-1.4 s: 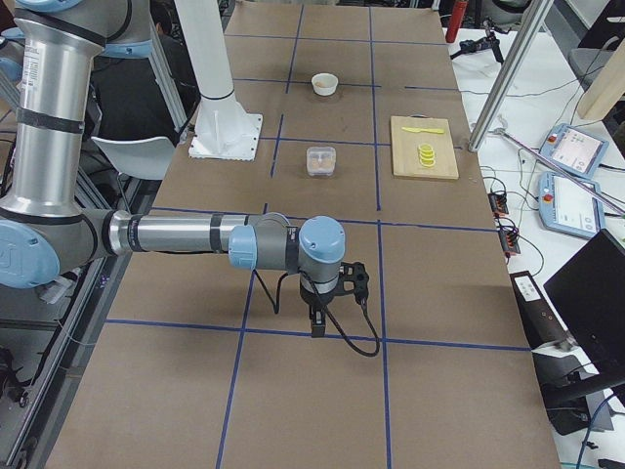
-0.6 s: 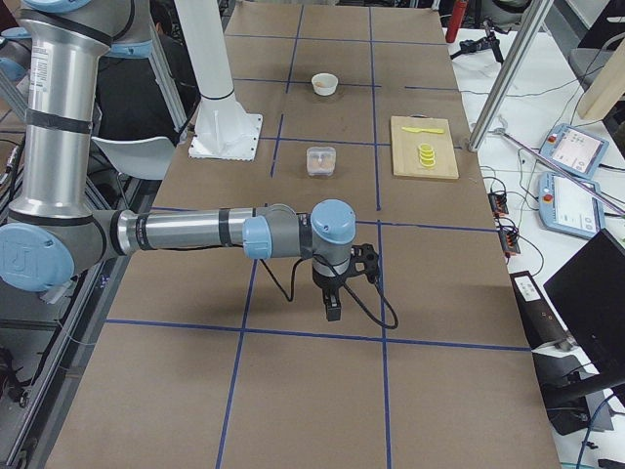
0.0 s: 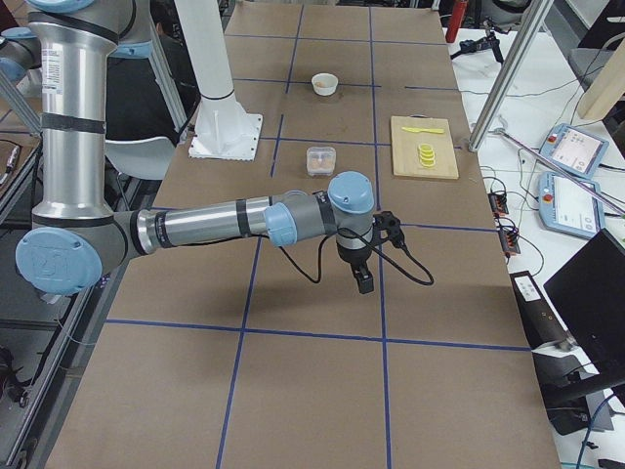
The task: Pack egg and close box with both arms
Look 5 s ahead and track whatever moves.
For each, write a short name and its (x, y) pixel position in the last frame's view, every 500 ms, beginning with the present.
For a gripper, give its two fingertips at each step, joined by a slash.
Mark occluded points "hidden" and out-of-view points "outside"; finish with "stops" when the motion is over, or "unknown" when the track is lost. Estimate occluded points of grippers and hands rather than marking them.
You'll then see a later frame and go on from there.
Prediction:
robot's left gripper: outside outside (372, 8)/(364, 13) (353, 42)/(349, 48) (341, 62)/(337, 68) (334, 71)/(330, 76) (330, 76)/(325, 81) (326, 79)/(322, 85) (324, 82)/(320, 88) stops
robot's right gripper: (350, 261)/(363, 290) (351, 253)/(365, 282) (352, 248)/(367, 277) (351, 250)/(365, 278) stops

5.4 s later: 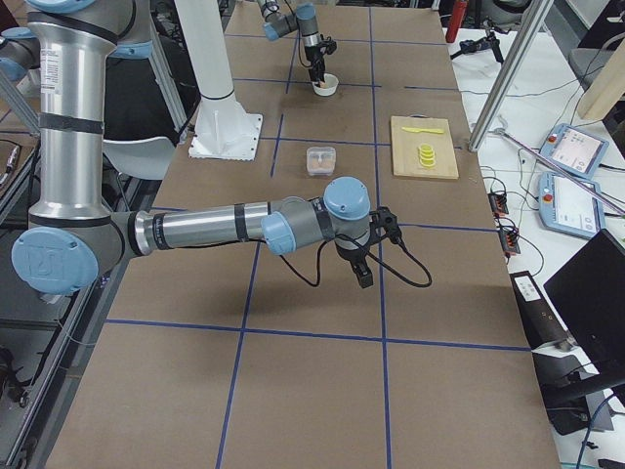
brown egg: (322, 85) (324, 84) (325, 83) (334, 87) (342, 90) (347, 96) (337, 115) (330, 128) (323, 137) (318, 145) (316, 148)
robot's left gripper: (322, 86)/(317, 92) (322, 87)/(318, 92) (326, 84)/(321, 89) (339, 75)/(334, 80) (354, 82)/(349, 85) (349, 97)/(344, 100) (339, 116)/(333, 118) (331, 130)/(325, 132) (326, 140)/(318, 142) (322, 146)/(315, 149) (319, 149)/(312, 152)

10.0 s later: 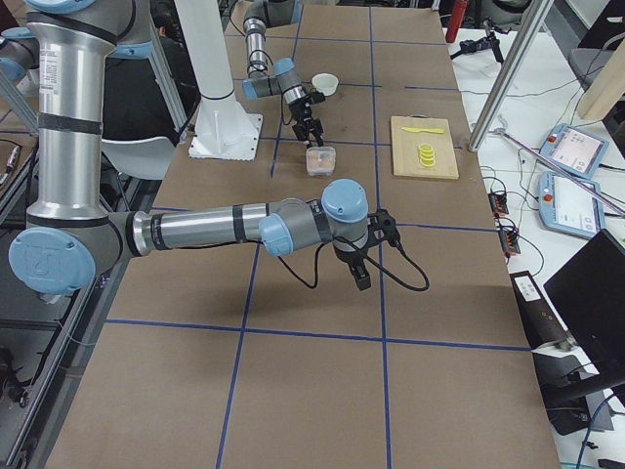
robot's left gripper: (321, 149)/(311, 152) (315, 151)/(305, 155) (318, 149)/(307, 154) (324, 145)/(310, 151) (324, 144)/(308, 153) (324, 145)/(308, 154) (326, 145)/(310, 154) (326, 143)/(310, 153) (325, 146)/(310, 155) (329, 145)/(314, 155) (335, 141)/(319, 152)

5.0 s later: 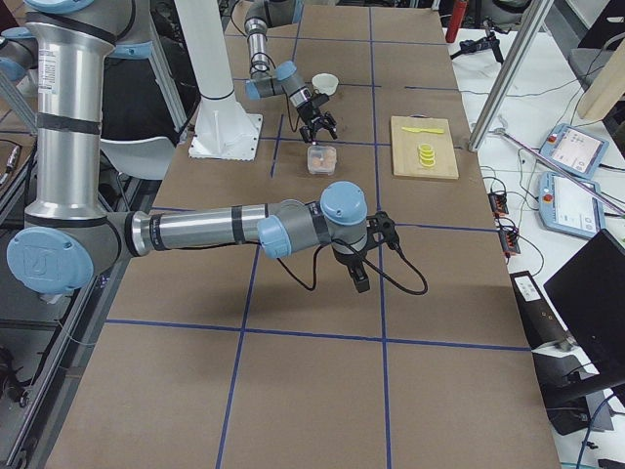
robot's left gripper: (335, 141)/(319, 152) (340, 134)/(324, 143) (358, 107)/(342, 115) (381, 58)/(369, 69) (386, 8)/(377, 20) outside outside stops
robot's right gripper: (347, 257)/(360, 286) (347, 256)/(360, 286) (350, 254)/(361, 284) (358, 240)/(365, 271) (356, 209)/(360, 238) (349, 190)/(351, 218) (340, 180)/(339, 202) (322, 182)/(322, 200) (312, 163)/(310, 180) (320, 135)/(318, 152) (338, 141)/(337, 160)

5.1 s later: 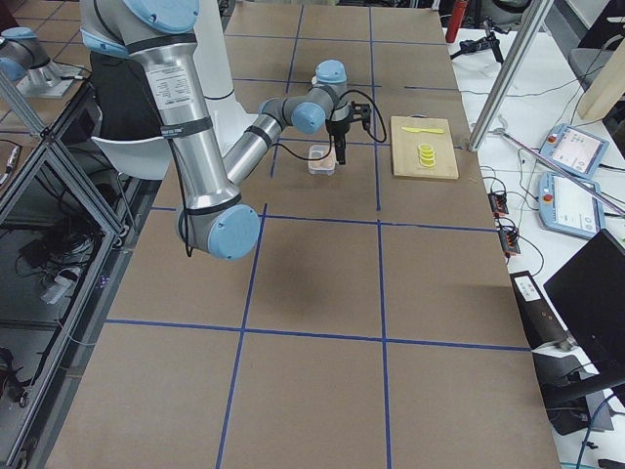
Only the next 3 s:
robot's right gripper: (342, 147)/(343, 166) (355, 197)/(362, 219) (340, 268)/(348, 297) (322, 293)/(326, 326) stops

